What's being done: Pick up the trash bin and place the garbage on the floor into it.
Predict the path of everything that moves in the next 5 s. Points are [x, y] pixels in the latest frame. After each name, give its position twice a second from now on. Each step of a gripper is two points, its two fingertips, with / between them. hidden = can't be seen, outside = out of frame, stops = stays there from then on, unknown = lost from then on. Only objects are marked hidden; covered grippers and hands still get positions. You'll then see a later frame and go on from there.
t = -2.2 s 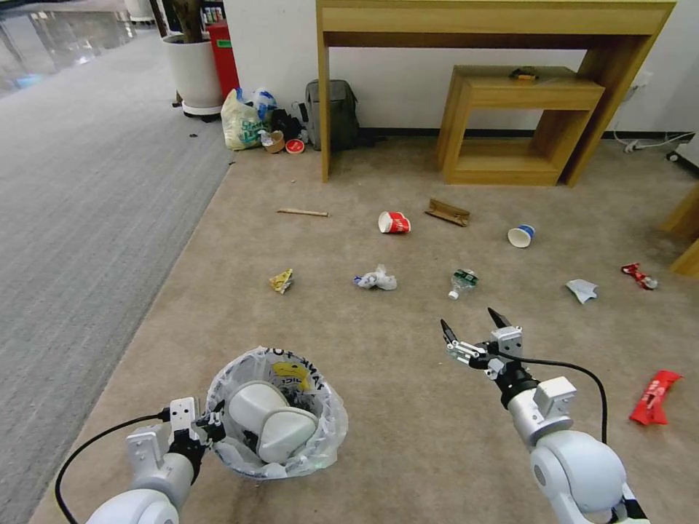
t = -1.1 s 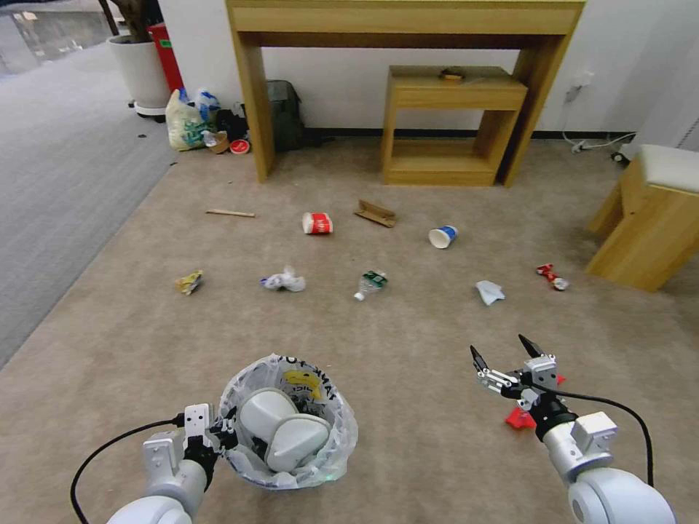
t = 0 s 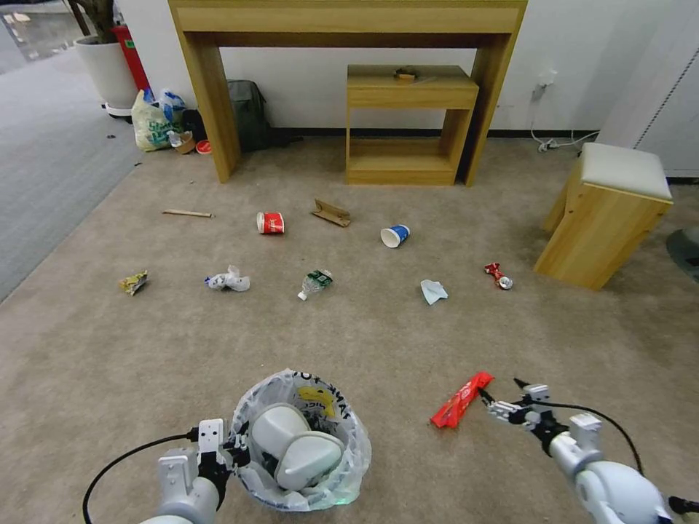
trash bin with white liner: [301, 441] [299, 449] [300, 449] [300, 449] [301, 448] [301, 446] [299, 441] [305, 429] stops
long red wrapper: [461, 401] [460, 401] [460, 401] [461, 402] [457, 357] [424, 298] [303, 327] [259, 402] [267, 413] [269, 418] [267, 421]
robot's right gripper: [516, 381]/[480, 389] [484, 397]/[449, 394] [480, 398]/[451, 391] [468, 401]/[459, 398] [475, 384]/[475, 384] [435, 292]/[434, 292] [307, 335]/[307, 335] [273, 414]/[273, 414] [286, 416]/[281, 432] [318, 359]/[298, 401] [441, 315]/[402, 335]

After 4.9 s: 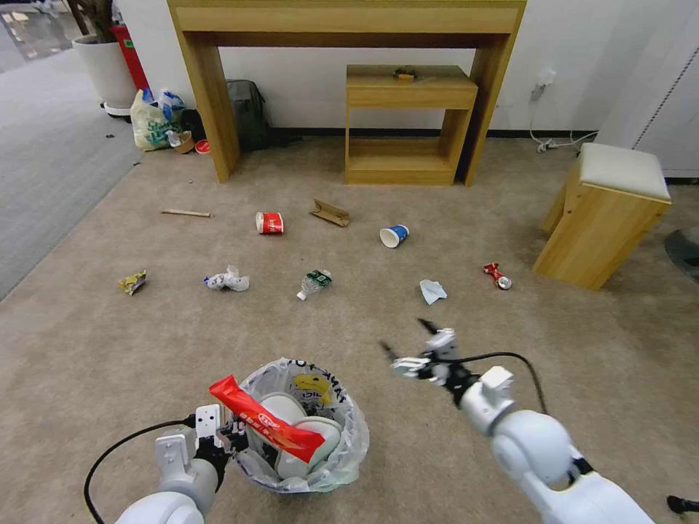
trash bin with white liner: [300, 426] [299, 433] [300, 438] [303, 438] [305, 439] [305, 439] [304, 448] [297, 450] stops
long red wrapper: [268, 420] [267, 426] [269, 430] [271, 430] [272, 430] [272, 430] [271, 439] [266, 441] stops
pale blue tissue: [434, 292] [434, 292] [434, 296] [437, 312] [442, 334] [451, 366] [453, 376] stops
crushed plastic bottle with green label: [315, 284] [315, 284] [313, 287] [312, 303] [310, 324] [309, 353] [308, 362] stops
crumpled white plastic wrapper: [227, 281] [227, 281] [226, 285] [220, 301] [212, 321] [203, 350] [199, 360] stops
robot's left gripper: [245, 416]/[245, 416] [243, 420]/[243, 420] [245, 423]/[245, 423] [249, 423]/[249, 423] [250, 423]/[250, 423] [250, 423]/[250, 423] [248, 431]/[248, 431] stops
robot's right gripper: [417, 320]/[379, 344] [527, 319]/[481, 322] [555, 323]/[506, 323] [552, 324]/[504, 323] [546, 325]/[499, 325] [533, 334]/[488, 335] [510, 380]/[474, 390] [470, 371]/[440, 383] [458, 378]/[441, 382] [467, 365]/[466, 365] [473, 316]/[473, 316]

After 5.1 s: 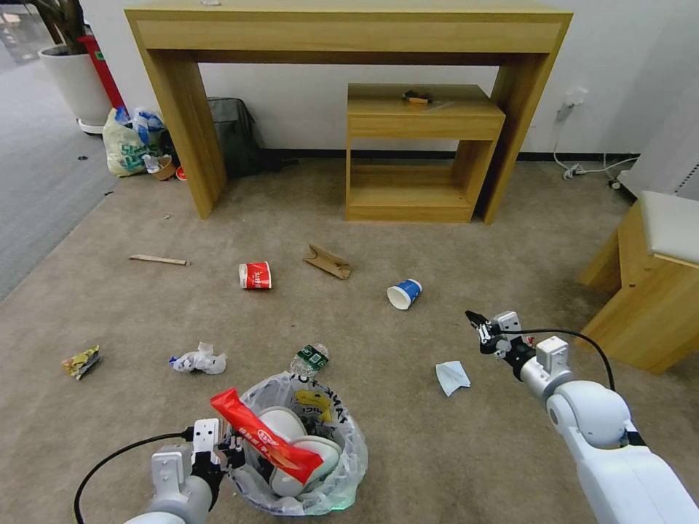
trash bin with white liner: [298, 444] [298, 445] [299, 445] [301, 445] [303, 443] [306, 435] [310, 428] [308, 424] [296, 429] [294, 434] [295, 438]
long red wrapper: [265, 436] [266, 436] [267, 438] [270, 437] [272, 434] [276, 427] [279, 422] [277, 418] [264, 421] [261, 426] [261, 430]
pale blue tissue: [452, 378] [452, 378] [452, 377] [450, 366] [452, 328] [387, 320] [314, 367] [319, 397] [310, 413] [307, 419] [307, 423]
crushed plastic bottle with green label: [308, 362] [308, 362] [308, 362] [308, 362] [308, 362] [308, 362] [308, 362] [308, 362] [308, 362] [316, 363] [327, 363]
crumpled white plastic wrapper: [199, 360] [199, 360] [199, 360] [199, 360] [199, 360] [199, 360] [199, 360] [199, 360] [199, 360] [208, 360] [218, 360]
robot's left gripper: [243, 429]/[243, 429] [243, 429]/[244, 429] [243, 430]/[244, 430] [247, 430]/[247, 430] [250, 427]/[250, 427] [254, 418]/[254, 418] [258, 414]/[258, 414] [255, 410]/[256, 410] [242, 415]/[242, 415] [240, 420]/[241, 420] [239, 423]/[240, 423]
robot's right gripper: [469, 313]/[469, 314] [475, 356]/[462, 358] [456, 374]/[435, 377] [451, 376]/[447, 377] [461, 341]/[461, 341] [392, 300]/[391, 300] [311, 371]/[311, 371] [330, 378]/[319, 392] [362, 331]/[331, 358] [407, 325]/[367, 348] [405, 324]/[364, 346]

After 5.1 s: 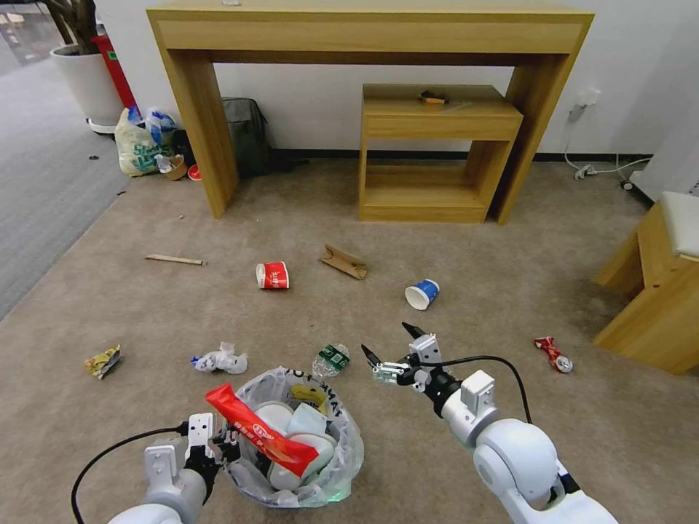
crushed plastic bottle with green label: [329, 363] [348, 363] [377, 363] [390, 363] stops
crumpled white plastic wrapper: [221, 360] [241, 360] [269, 359] [283, 359] stops
robot's right gripper: [404, 325]/[363, 348] [403, 327]/[362, 350] [402, 328]/[361, 352] [424, 333]/[382, 346] [446, 355]/[410, 355] [429, 358]/[396, 354] [419, 351]/[388, 340] [403, 353]/[373, 338] [399, 363]/[371, 347] [395, 361]/[381, 354] [392, 358]/[391, 358]

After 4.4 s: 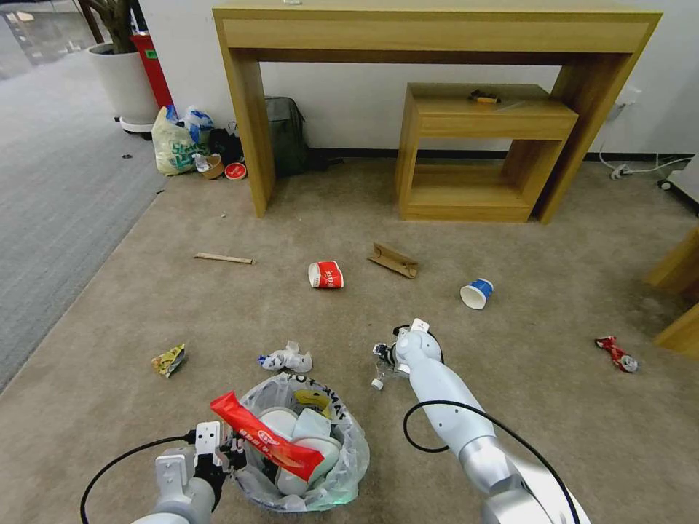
crushed plastic bottle with green label: [389, 365] [390, 364] [392, 363] [393, 362] [393, 362] [393, 362] [392, 362] [391, 361] [390, 361] [389, 360] [404, 327]
robot's right gripper: [396, 362]/[379, 353] [391, 358]/[389, 357] [405, 349]/[405, 349] [416, 365]/[412, 364] [431, 374]/[408, 368] [418, 372]/[389, 367] [408, 363]/[381, 357] [403, 360]/[378, 354] [394, 358]/[384, 355] [391, 355]/[391, 355] [404, 320]/[404, 320]

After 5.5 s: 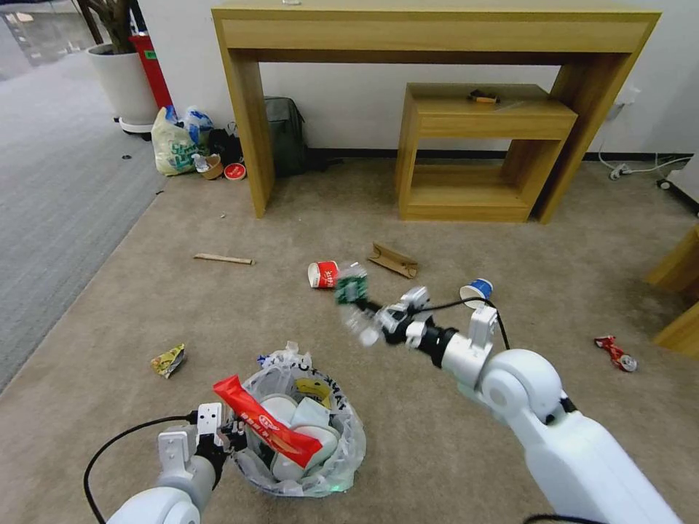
trash bin with white liner: [298, 430] [301, 430] [305, 430] [301, 435] [299, 440] [298, 442] [297, 444] [296, 447] stops
long red wrapper: [266, 421] [269, 427] [272, 433] [268, 440] [268, 446] [266, 448] [265, 449] [264, 452] stops
pale blue tissue: [310, 416] [315, 416] [320, 416] [315, 418] [313, 422] [313, 424] [312, 425] [311, 427] stops
crushed plastic bottle with green label: [356, 304] [330, 364] [304, 424] [300, 428] [298, 433] [298, 436] [297, 437] [296, 440] stops
crumpled white plastic wrapper: [286, 359] [286, 359] [286, 359] [286, 359] [286, 359] [312, 359] [342, 358] [356, 358] [365, 358] stops
robot's left gripper: [245, 415]/[245, 415] [247, 416]/[247, 416] [250, 414]/[250, 414] [245, 419]/[246, 419] [244, 426]/[244, 426] [244, 426]/[244, 426] [242, 427]/[243, 426] [242, 433]/[243, 433] stops
robot's right gripper: [348, 311]/[348, 311] [308, 388]/[308, 388] [318, 382]/[307, 402] [392, 313]/[355, 332] [426, 315]/[385, 327] [425, 310]/[384, 322] [422, 315]/[381, 327] [434, 320]/[400, 332] [409, 340]/[385, 360] [388, 345]/[365, 362] [379, 352]/[360, 365]

